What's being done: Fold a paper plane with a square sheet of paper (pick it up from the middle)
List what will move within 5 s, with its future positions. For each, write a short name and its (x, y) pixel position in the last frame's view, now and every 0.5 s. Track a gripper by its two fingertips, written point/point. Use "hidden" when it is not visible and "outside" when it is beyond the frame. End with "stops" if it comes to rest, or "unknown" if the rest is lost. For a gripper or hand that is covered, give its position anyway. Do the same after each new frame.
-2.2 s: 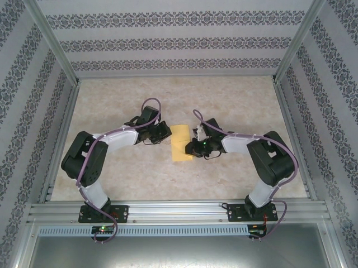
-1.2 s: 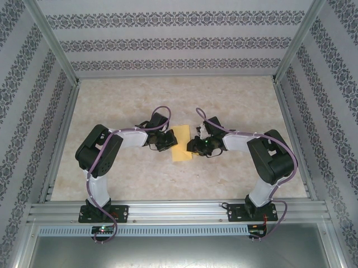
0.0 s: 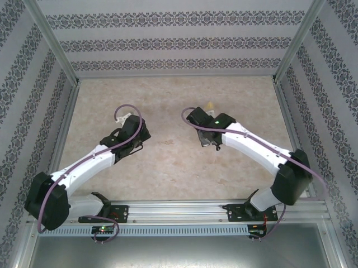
yellow folded paper: (210, 117) (195, 135) (185, 146) (183, 146) stops
robot's left gripper: (143, 131)/(145, 130) (126, 135)/(128, 133) (134, 136)/(137, 134) (156, 136)/(159, 135) (168, 135)/(170, 134) (175, 136)/(176, 135) (175, 138)/(176, 138) stops
robot's right gripper: (213, 136)/(213, 136) (187, 151)/(189, 149) (180, 147)/(184, 148) (181, 153)/(183, 154) (179, 148)/(183, 150) (192, 150)/(197, 153) (191, 153)/(195, 155) (187, 150)/(191, 153) (190, 152)/(194, 155) (190, 152)/(193, 155) (186, 149)/(190, 153)

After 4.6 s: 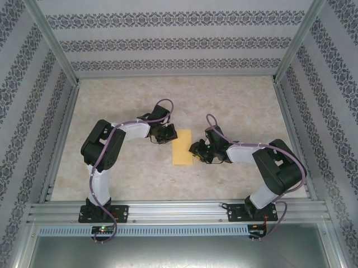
robot's left gripper: (175, 139)/(176, 138) (175, 139)/(176, 139) (175, 139)/(176, 139) (175, 140)/(176, 139) (175, 140)/(176, 139) (176, 143)/(183, 145) (183, 161)/(190, 168) (185, 161)/(185, 161) (182, 157)/(182, 158) (181, 159)/(182, 159) (178, 157)/(178, 157)
robot's right gripper: (190, 152)/(193, 155) (186, 149)/(190, 153) (188, 151)/(192, 155) (187, 151)/(190, 154) (187, 147)/(188, 148) (186, 147)/(186, 147) (186, 147)/(186, 147) (185, 147)/(186, 148) (193, 140)/(195, 143) (185, 132)/(186, 133) (183, 141)/(184, 142)

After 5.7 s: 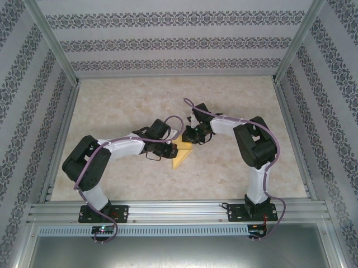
robot's right gripper: (183, 142)/(185, 142) (183, 142)/(184, 143) (182, 142)/(184, 143) (182, 142)/(184, 142) (186, 134)/(188, 135) (182, 160)/(182, 160) (175, 161)/(175, 161) (178, 165)/(178, 165) (176, 166)/(176, 166) stops

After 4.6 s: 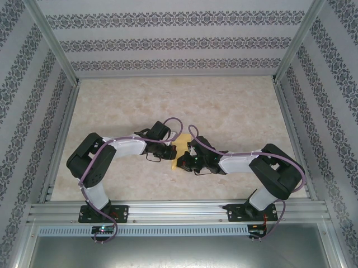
robot's right gripper: (176, 166)/(176, 166) (174, 165)/(174, 165) (174, 165)/(174, 165) (174, 167)/(174, 167) (173, 167)/(173, 167) (177, 163)/(177, 163) (180, 159)/(180, 159) (180, 160)/(180, 160) (184, 156)/(184, 156) (188, 150)/(188, 150) (189, 151)/(189, 151)

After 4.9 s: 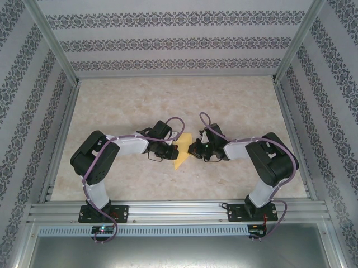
robot's right gripper: (188, 152)/(188, 152) (191, 148)/(191, 148) (191, 147)/(191, 147) (189, 150)/(189, 150) (187, 148)/(187, 148) (184, 156)/(184, 156) (180, 162)/(180, 162) (176, 162)/(176, 162) (174, 166)/(174, 166) (173, 168)/(173, 168) (181, 157)/(181, 157)

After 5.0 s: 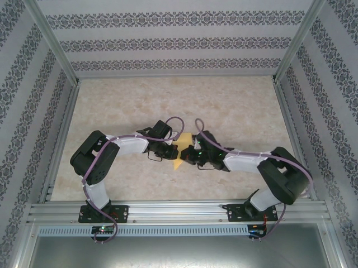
robot's left gripper: (176, 157)/(177, 157) (176, 157)/(177, 157) (176, 157)/(177, 157) (175, 156)/(177, 156) (175, 140)/(179, 141) (179, 150)/(179, 150) (176, 151)/(176, 152) (174, 153)/(175, 153) (170, 150)/(173, 150) (167, 155)/(172, 156) (163, 164)/(169, 166)
robot's right gripper: (180, 158)/(180, 158) (186, 152)/(186, 152) (188, 146)/(188, 146) (189, 148)/(190, 148) (192, 146)/(194, 147) (190, 148)/(192, 150) (186, 148)/(188, 151) (181, 147)/(183, 148) (180, 149)/(180, 149) (177, 152)/(177, 152) (177, 151)/(180, 153)

